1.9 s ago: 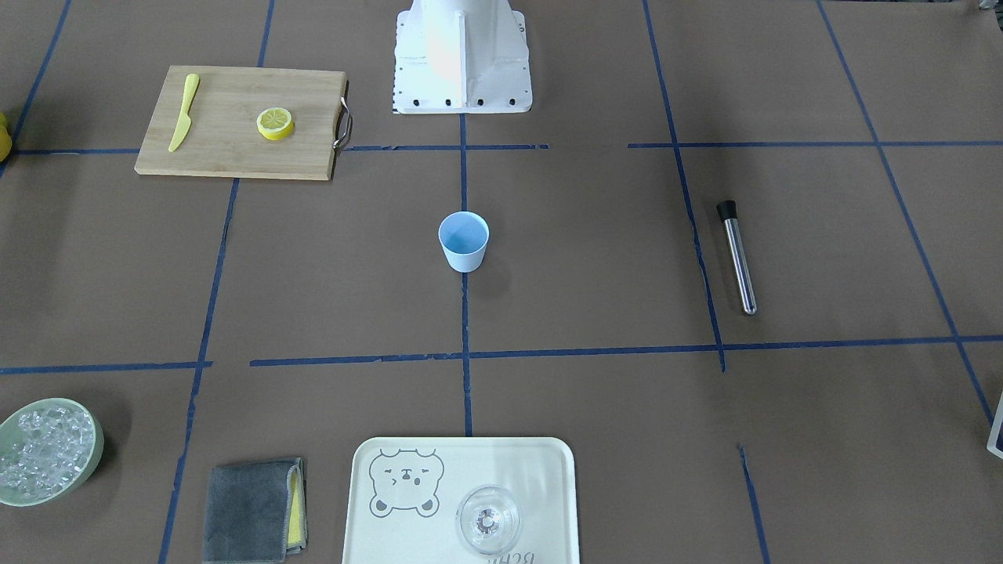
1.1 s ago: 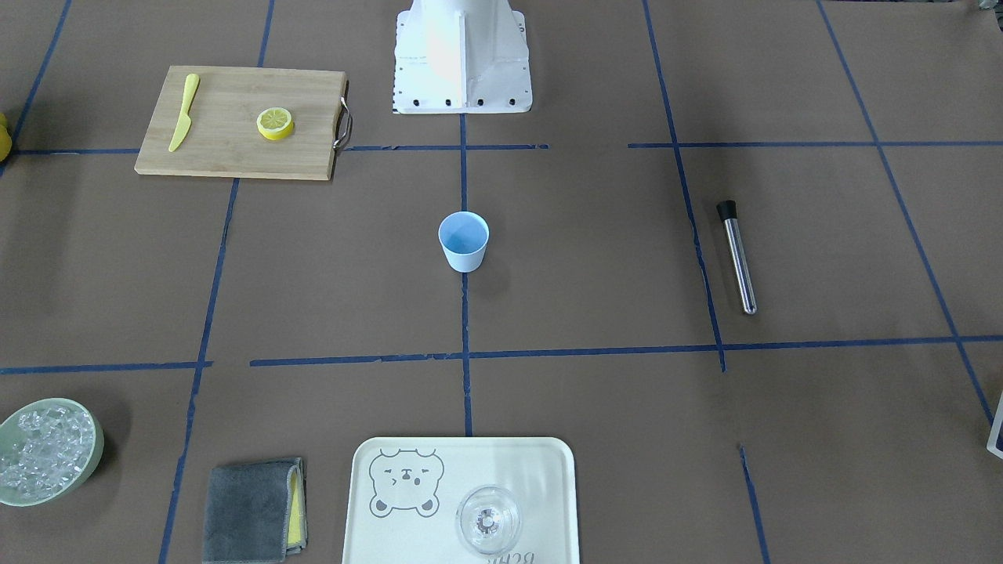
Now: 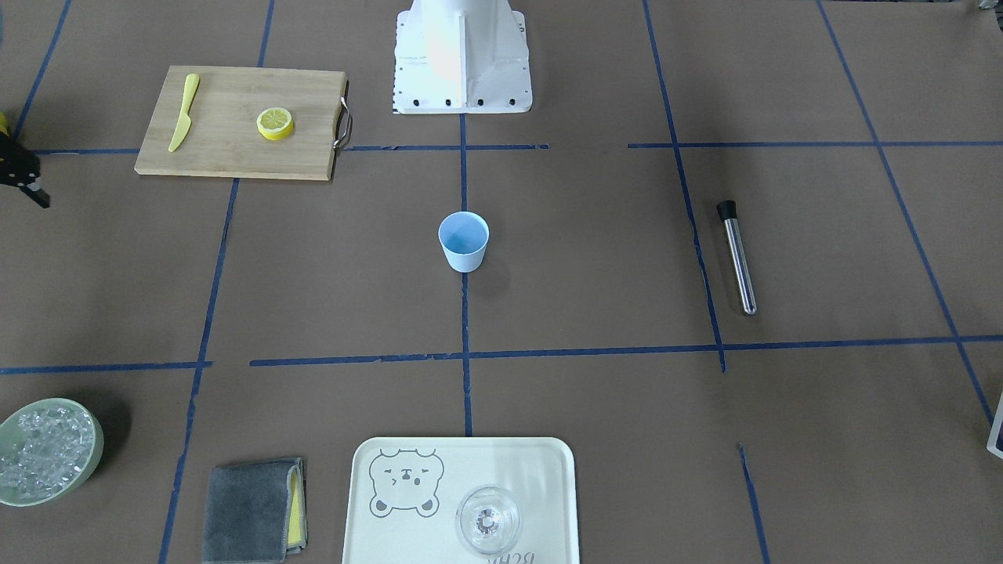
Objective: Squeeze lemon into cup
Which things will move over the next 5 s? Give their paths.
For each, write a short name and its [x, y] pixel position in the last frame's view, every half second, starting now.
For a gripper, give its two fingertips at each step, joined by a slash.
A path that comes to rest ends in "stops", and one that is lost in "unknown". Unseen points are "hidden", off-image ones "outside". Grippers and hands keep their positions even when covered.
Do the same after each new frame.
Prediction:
robot's right gripper: [45, 203]/outside [215, 164]/[154, 181] [286, 144]/[232, 153] [302, 126]/[251, 132] [303, 123]/[254, 128] [299, 129]/[250, 133] [299, 129]/[252, 133] [299, 129]/[255, 134] [297, 129]/[264, 133] [298, 124]/[277, 127] [298, 125]/[280, 128]

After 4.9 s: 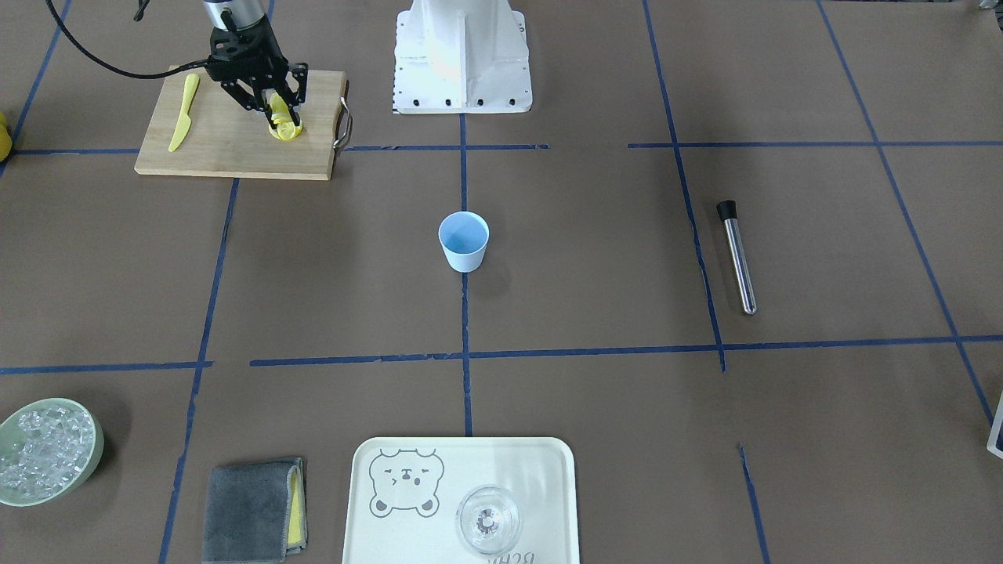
thick lemon slice: [281, 114] [323, 121] [366, 131] [410, 178] [454, 225] [460, 234] [462, 239] stops
robot's right gripper: [297, 126]/[279, 128] [328, 131]/[309, 133] [382, 139]/[360, 139] [447, 197]/[424, 197] [469, 233]/[450, 233] [473, 229]/[454, 229] [484, 223]/[448, 224] [496, 215]/[436, 218] [426, 243]/[360, 255] [198, 300]/[115, 328] outside

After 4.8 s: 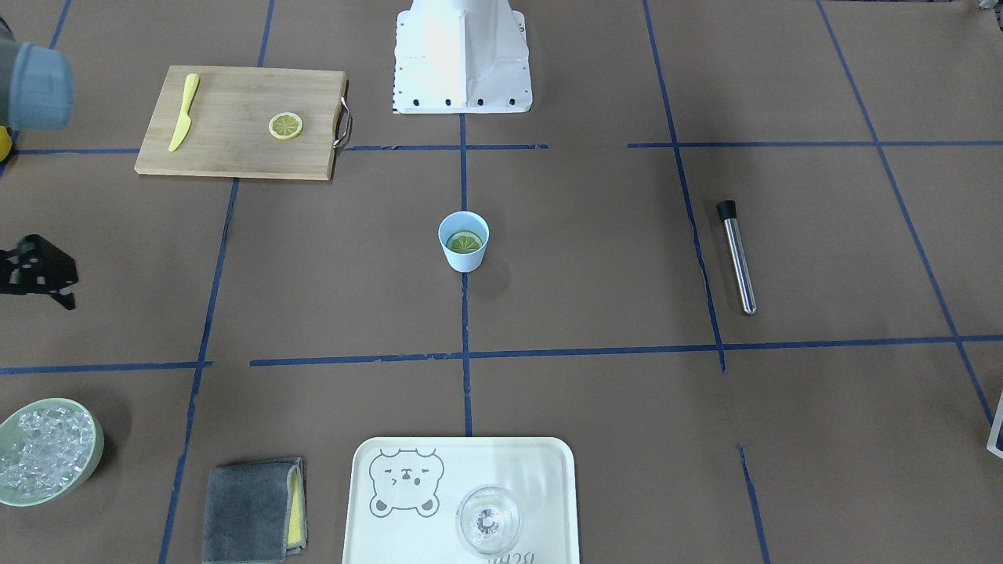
robot's left gripper: outside outside/[997, 180] outside/[957, 207] [941, 264]/[880, 235] [882, 294]/[818, 267] [873, 320]/[807, 294] [809, 295]/[751, 281] [785, 281]/[734, 275] [769, 279]/[720, 274] [764, 284]/[716, 278] [757, 287]/[714, 282]
robot's right gripper: [68, 304]/outside outside outside outside outside outside outside stops

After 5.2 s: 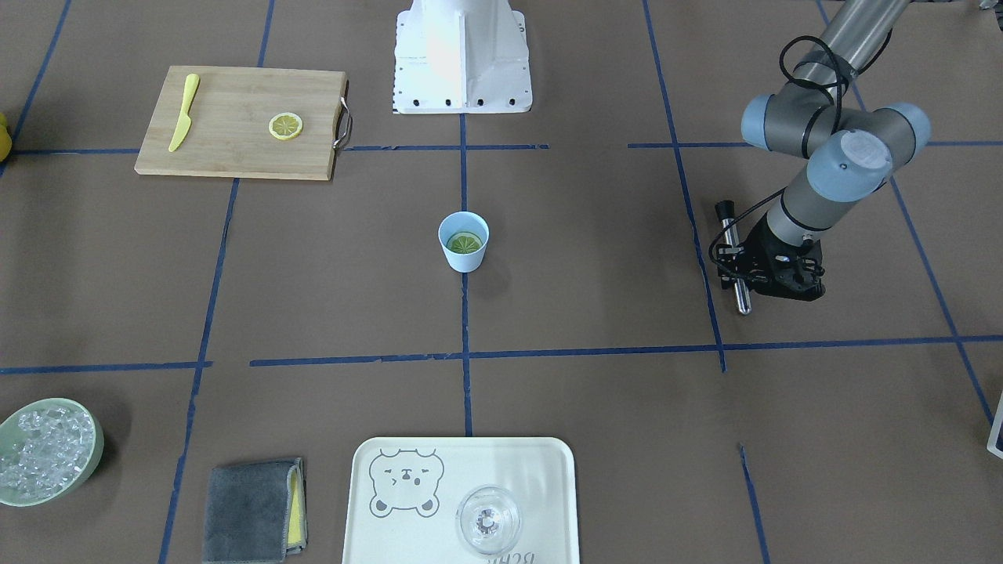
steel muddler with black tip: [733, 257] [730, 264] [699, 267] [621, 266] [544, 265] [511, 246] [482, 226] [459, 209] [456, 204] [453, 200] [467, 210]
robot's left gripper: [747, 289]/[719, 285] [736, 287]/[720, 284] [720, 315]/[702, 310] [646, 325]/[627, 316] [550, 293]/[531, 280] [500, 245]/[483, 229] [464, 214]/[450, 198] [451, 216]/[438, 201] [451, 219]/[439, 205] [442, 202]/[429, 187] [455, 209]/[441, 192]

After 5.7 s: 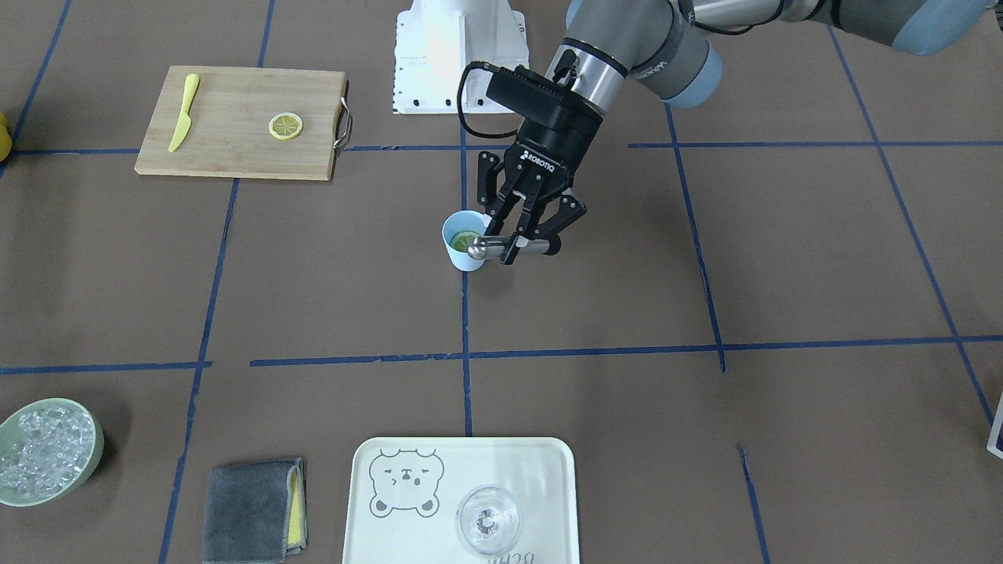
steel muddler with black tip: [514, 246] [591, 248] [667, 249] [743, 251] [759, 262] [760, 266] stops
robot's left gripper: [502, 266]/[484, 255] [641, 284]/[620, 276] [724, 279]/[704, 278] [765, 283]/[747, 285] [774, 291]/[756, 293] [776, 296]/[757, 298] [787, 291]/[730, 294] [769, 281]/[709, 277] [748, 295]/[688, 287] [762, 301]/[702, 293] [835, 276]/[778, 273]

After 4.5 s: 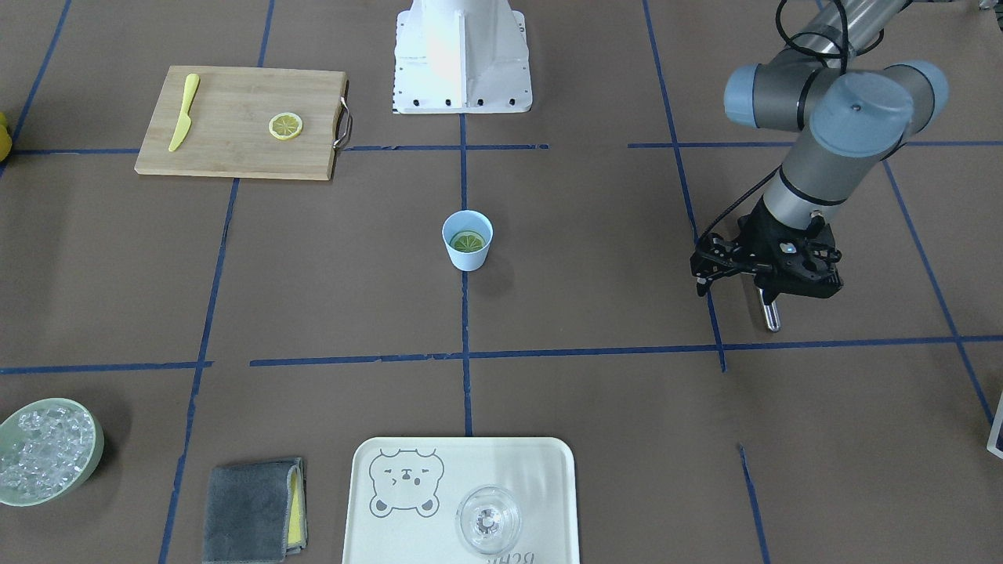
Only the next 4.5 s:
robot's left gripper: [761, 302]/[701, 293] [833, 277]/[776, 274] [875, 272]/[816, 270] [874, 279]/[816, 278] [882, 287]/[824, 286] outside/[967, 255] outside outside stops

